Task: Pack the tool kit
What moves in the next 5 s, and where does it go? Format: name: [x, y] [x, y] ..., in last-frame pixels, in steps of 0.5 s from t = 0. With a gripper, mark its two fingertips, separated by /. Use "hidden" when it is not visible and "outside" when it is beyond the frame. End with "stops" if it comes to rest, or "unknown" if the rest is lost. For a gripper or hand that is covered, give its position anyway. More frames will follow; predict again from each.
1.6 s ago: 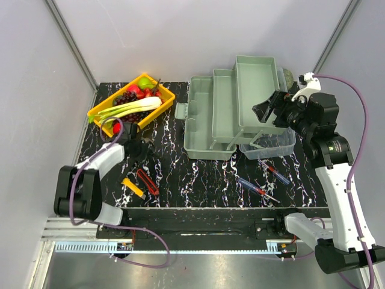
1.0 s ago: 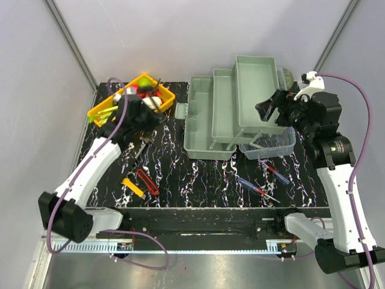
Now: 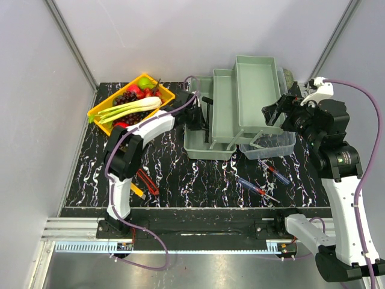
black rubber mallet: [208, 119] [212, 127] [215, 131] stops
black-handled claw hammer: hidden hidden [135, 159] [135, 159] [135, 159] [135, 159] [137, 160] [139, 159] [137, 153] [140, 151] [146, 140]
yellow utility knife: [134, 188] [134, 188] [134, 188] [134, 188] [134, 188] [134, 188] [139, 191] [144, 193] stops
robot's left gripper: [207, 129]/[207, 129] [210, 135]/[215, 134] [199, 126]/[205, 125] [145, 130]/[166, 128] [119, 158]/[139, 153] [127, 165]/[143, 162] [136, 161]/[142, 160] [138, 160]/[141, 159] [137, 157]/[140, 156] [143, 155]/[146, 154] [150, 140]/[153, 140]

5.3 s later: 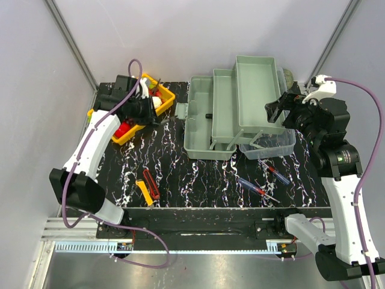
black-handled claw hammer: [150, 126] [181, 103] [195, 113] [198, 113] [198, 113] [198, 113] [198, 113] [198, 113] [203, 122] [206, 133] [206, 133]
robot's left gripper: [158, 123]/[160, 123] [182, 98]/[184, 97] [196, 96]/[196, 96] [198, 102]/[202, 101] [179, 105]/[195, 104] [185, 114]/[195, 112] [184, 123]/[192, 122] [188, 119]/[193, 119] [198, 123]/[202, 123] [189, 131]/[200, 131] [174, 119]/[193, 118]

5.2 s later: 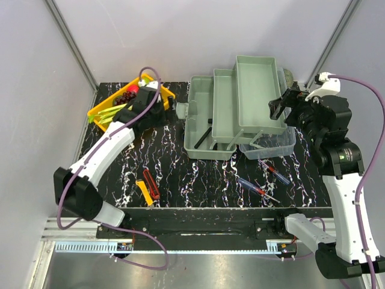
red and black utility knife: [151, 184] [151, 184] [151, 184] [151, 184] [150, 183] [151, 183] [154, 180] [163, 157] [204, 111] [221, 113] [233, 115]
robot's left gripper: [157, 122]/[177, 119] [139, 176]/[155, 168] [146, 179]/[157, 173] [145, 179]/[158, 173] [144, 177]/[157, 170] [145, 179]/[157, 173] [150, 177]/[156, 175] [159, 153]/[165, 150] [203, 104]/[208, 102] [227, 107]/[232, 105] [233, 111]/[238, 108]
robot's right gripper: [271, 102]/[295, 106] [265, 100]/[287, 105] [265, 101]/[287, 106] [267, 103]/[290, 107] [266, 103]/[288, 107] [265, 103]/[287, 108] [267, 103]/[289, 108] [270, 103]/[293, 108] [272, 105]/[296, 110] [272, 107]/[295, 112] [271, 108]/[294, 114]

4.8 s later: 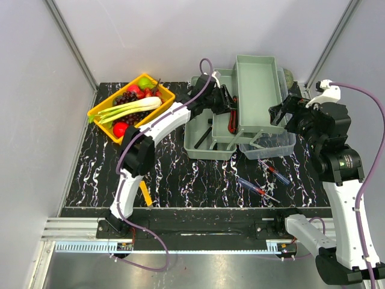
yellow utility knife: [144, 193] [144, 193] [144, 193] [144, 193] [144, 193] [145, 192] [144, 189] [133, 182] stops
robot's left gripper: [232, 110]/[237, 108] [228, 110]/[237, 107] [218, 97]/[225, 95] [154, 132]/[174, 126] [133, 185]/[153, 177] [140, 192]/[149, 188] [144, 179]/[145, 178] [153, 138]/[154, 138] [126, 175]/[141, 165] [127, 186]/[136, 178] [131, 179]/[134, 176]
robot's right gripper: [271, 108]/[294, 113] [271, 109]/[294, 114] [271, 111]/[294, 116] [269, 108]/[292, 114] [263, 100]/[284, 105] [260, 98]/[280, 105] [261, 98]/[281, 105] [265, 97]/[286, 103] [268, 96]/[289, 103] stops

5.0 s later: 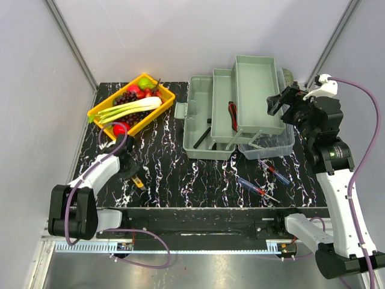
yellow utility knife: [136, 180] [171, 143] [206, 105] [221, 110] [227, 117] stops
robot's left gripper: [131, 177]/[134, 175] [154, 131]/[158, 129] [204, 102]/[208, 101] [224, 106]/[227, 105] [221, 114]/[229, 111] [195, 108]/[208, 106] [174, 143]/[187, 139] [180, 142]/[186, 140] [171, 138]/[183, 134] [165, 128]/[180, 124] [163, 133]/[178, 129]
robot's right gripper: [269, 98]/[291, 105] [270, 98]/[292, 105] [272, 99]/[293, 106] [265, 112]/[282, 121] [268, 116]/[286, 125] [271, 117]/[289, 128] [263, 124]/[280, 136] [260, 123]/[272, 131] [265, 118]/[284, 130] [259, 162]/[275, 174] [255, 183]/[258, 195]

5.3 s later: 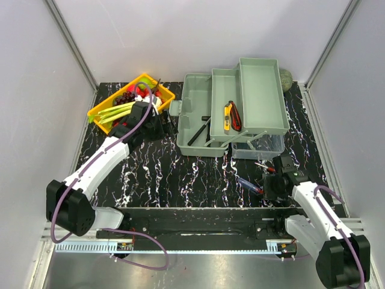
long blue and red screwdriver: [257, 190] [260, 187] [262, 184] [277, 152] [276, 114] [262, 103] [259, 104] [256, 105] stops
robot's left gripper: [162, 135]/[177, 131] [160, 135]/[175, 131] [158, 135]/[173, 131] [157, 133]/[172, 129] [159, 133]/[174, 130] [157, 136]/[172, 133] [166, 130]/[181, 128] [168, 127]/[185, 125] [165, 130]/[183, 128] stops
robot's right gripper: [259, 183]/[259, 195] [261, 185]/[260, 195] [264, 187]/[264, 187] [285, 153]/[285, 153] [287, 89]/[287, 89] [261, 94]/[262, 94] [256, 93]/[271, 98] [288, 116]/[304, 134] [285, 146]/[293, 166] [281, 164]/[284, 182] [283, 167]/[283, 180]

